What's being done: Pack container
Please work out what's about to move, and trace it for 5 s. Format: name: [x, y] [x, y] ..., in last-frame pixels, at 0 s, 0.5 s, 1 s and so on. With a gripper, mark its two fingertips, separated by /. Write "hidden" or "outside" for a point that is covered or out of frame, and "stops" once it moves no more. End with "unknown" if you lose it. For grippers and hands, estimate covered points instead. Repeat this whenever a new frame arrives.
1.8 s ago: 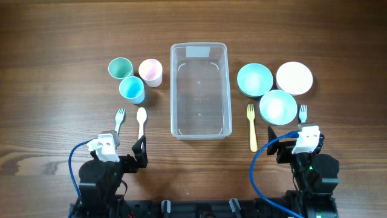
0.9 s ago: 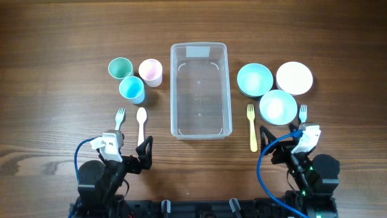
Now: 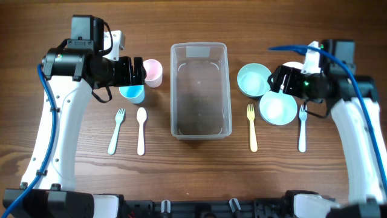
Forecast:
light blue bowl: [278, 107] [278, 107] [274, 108] [271, 102] [252, 76] [207, 69] [197, 72] [197, 77] stops
pink bowl: [294, 78] [294, 78] [294, 78] [294, 78] [294, 78] [294, 78] [294, 78] [294, 78] [282, 77] [230, 65] [195, 74]
robot's right gripper: [271, 82]/[298, 89] [276, 99]/[304, 109] [280, 112]/[289, 117] [286, 120]/[286, 120] [259, 76]/[260, 76] [214, 64]/[215, 64] [207, 55]/[216, 53] [294, 81]/[307, 87] [295, 95]/[299, 97] [281, 59]/[282, 59] [212, 72]/[212, 72]

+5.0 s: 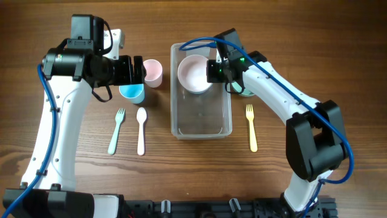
green bowl: [248, 79] [248, 79] [248, 79] [234, 66] [207, 59] [193, 67] [197, 74] stops
yellow fork: [252, 128] [252, 128] [252, 128] [252, 128] [252, 128] [252, 128] [252, 128] [252, 128] [252, 128] [252, 128] [261, 110]
robot's right gripper: [212, 72]/[212, 72] [219, 52]/[235, 53] [267, 79]/[279, 83] [269, 84]/[269, 84] [210, 63]/[210, 63] [210, 67]/[210, 67] [212, 44]/[231, 42] [264, 92]/[281, 94] [258, 130]/[275, 134] [250, 133]/[259, 134] [260, 111]/[263, 111]

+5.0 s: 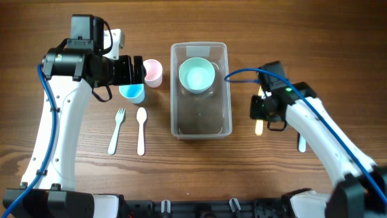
yellow fork: [261, 110] [236, 113] [212, 117] [201, 121] stops
light blue fork: [302, 128] [302, 128] [302, 128] [302, 128] [302, 128] [302, 128] [302, 128] [301, 129] [301, 130] [275, 98] [239, 114]
robot's right gripper: [260, 111]/[263, 111] [201, 111]/[201, 108] [204, 117]/[204, 114] [204, 117]/[206, 101] [274, 86]/[300, 92] [283, 127]/[302, 138] [292, 115]/[311, 121] [294, 122]/[310, 127] [301, 125]/[302, 126] [206, 97]/[207, 96] [200, 119]/[200, 117]

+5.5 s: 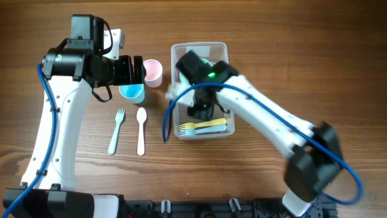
blue cup: [132, 90] [132, 90] [132, 90] [132, 90] [131, 92] hidden hidden [204, 102] stops
robot's left gripper: [113, 76]/[145, 73] [113, 74]/[145, 72] [115, 78]/[146, 73] [133, 90]/[154, 88] [142, 89]/[146, 89] [145, 82]/[145, 82] [210, 104]/[210, 104] [197, 102]/[214, 108] [133, 65]/[155, 62] [148, 71]/[166, 74] [156, 76]/[161, 77]
robot's right gripper: [194, 112]/[198, 98] [324, 70]/[355, 88] [317, 71]/[345, 88] [320, 64]/[347, 82] stops

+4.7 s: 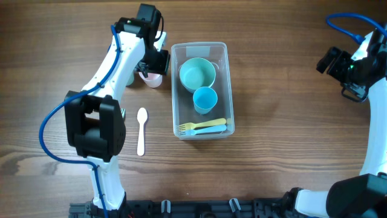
pink cup: [151, 73] [146, 77] hidden hidden [205, 99] [207, 97] [207, 97] [207, 97] [207, 97] hidden [206, 97]
green cup: [122, 71] [122, 71] [122, 71] [122, 71] [122, 71] [122, 71] [122, 72] [123, 74] hidden hidden [207, 97]
robot's left gripper: [150, 70]/[165, 72] [158, 78]/[158, 78] [205, 84]/[205, 84] [213, 98]/[215, 99] [202, 89]/[216, 96] [116, 64]/[135, 61] [129, 69]/[136, 69] [134, 78]/[135, 78] [213, 93]/[213, 93] [214, 104]/[218, 107] [208, 94]/[217, 100]

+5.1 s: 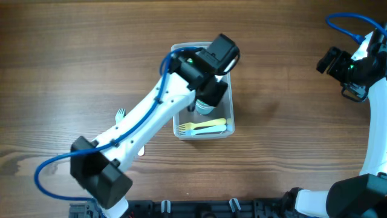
pale pink spoon: [141, 131] [141, 131] [141, 131] [141, 131] [155, 130] [177, 128] [199, 127] [204, 127] stops
robot's left gripper: [203, 90]/[212, 95] [118, 93]/[131, 91] [129, 119]/[146, 118] [133, 131]/[149, 130] [140, 132]/[141, 132] [197, 106]/[197, 107] [205, 113]/[207, 118] [119, 101]/[135, 104] [103, 126]/[117, 123] [117, 126]/[123, 126] [121, 123]/[121, 123]

